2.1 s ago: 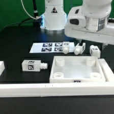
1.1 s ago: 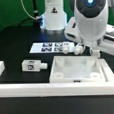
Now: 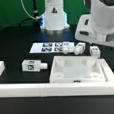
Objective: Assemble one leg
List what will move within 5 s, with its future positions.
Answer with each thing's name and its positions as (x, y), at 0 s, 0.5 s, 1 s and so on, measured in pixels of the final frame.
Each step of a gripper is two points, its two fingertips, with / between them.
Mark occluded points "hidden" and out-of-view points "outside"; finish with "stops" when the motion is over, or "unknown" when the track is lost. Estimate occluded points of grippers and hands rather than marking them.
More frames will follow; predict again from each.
white table leg with tags: (95, 51) (95, 51) (95, 51) (95, 51) hidden hidden hidden (89, 34) (90, 37) (93, 41) (97, 48)
gripper: (94, 45)/(111, 48) (92, 46)/(109, 48) (92, 47)/(109, 49) (90, 48)/(106, 51) (87, 52)/(103, 55) (90, 52)/(103, 55) (92, 53)/(100, 55) (85, 38)/(93, 39) (86, 35)/(94, 36) (88, 36)/(98, 36) (92, 42)/(102, 41)

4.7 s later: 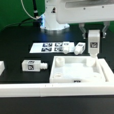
white table leg with tags: (94, 43) (99, 52) (99, 55) (100, 58) (99, 61) (98, 61) (98, 62) (100, 64) (101, 65) (101, 65) (99, 65)
white square tabletop: (77, 70) (77, 70) (77, 70) (77, 70) (77, 70) (77, 70) (77, 71) (79, 72) (79, 72) (79, 72) (77, 72)
gripper: (89, 37)/(99, 37) (94, 44)/(105, 43) (93, 46)/(104, 45) (95, 51)/(106, 51) (94, 54)/(104, 53) (94, 54)/(104, 53) (93, 55)/(104, 54) (96, 58)/(106, 57) (92, 59)/(110, 57) (91, 58)/outside (86, 60)/(109, 60)

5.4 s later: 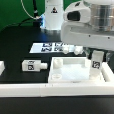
white table leg with tags: (96, 64) (99, 65) (102, 66) (103, 66) (103, 66) (103, 66) (101, 66) (101, 66) (102, 66) stops
white square tabletop: (76, 71) (78, 72) (80, 72) stops
gripper: (92, 59)/(103, 60) (94, 59)/(103, 63) (101, 59)/(105, 64) (96, 56)/(107, 65) (95, 56)/outside (94, 60)/outside (99, 60)/(109, 62) (106, 60)/(110, 64) (106, 60)/(112, 67) (98, 61)/outside (91, 63)/outside

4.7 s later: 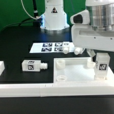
white table leg with tags: (102, 66) (102, 66) (102, 66) (101, 66) (101, 66) (101, 66) (102, 67) (101, 67) (100, 67) stops
gripper: (98, 62)/outside (93, 63)/(113, 65) (98, 63)/(108, 65) (102, 63)/(107, 66) (98, 62)/(113, 67) (94, 63)/outside (95, 65)/(112, 65) (97, 65)/(107, 66) (98, 64)/(103, 68) (94, 62)/(111, 66) (90, 64)/(113, 65)

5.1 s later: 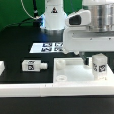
gripper: (90, 65)/(113, 65) (96, 65)/(107, 65) (97, 64)/(106, 66) (102, 63)/(106, 67) (97, 63)/(112, 68) (95, 64)/outside (90, 65)/(113, 65) (96, 65)/(107, 65) (96, 63)/(102, 67) (97, 63)/(102, 66) (92, 62)/(113, 67)

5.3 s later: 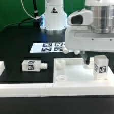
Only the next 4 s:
white table leg with tags: (101, 68) (102, 68) (101, 68) (101, 68) (101, 68) (101, 68) (101, 68) (100, 68) (97, 68)
white square tabletop: (80, 72) (80, 72) (80, 72) (80, 72) (80, 72) (80, 72) (80, 72) (79, 72) (77, 71)
gripper: (90, 64)/(113, 65) (97, 66)/(110, 66) (98, 66)/(107, 68) (101, 65)/(105, 69) (100, 64)/(106, 71) (97, 62)/outside (90, 67)/outside (96, 66)/(106, 67) (92, 66)/(102, 67)

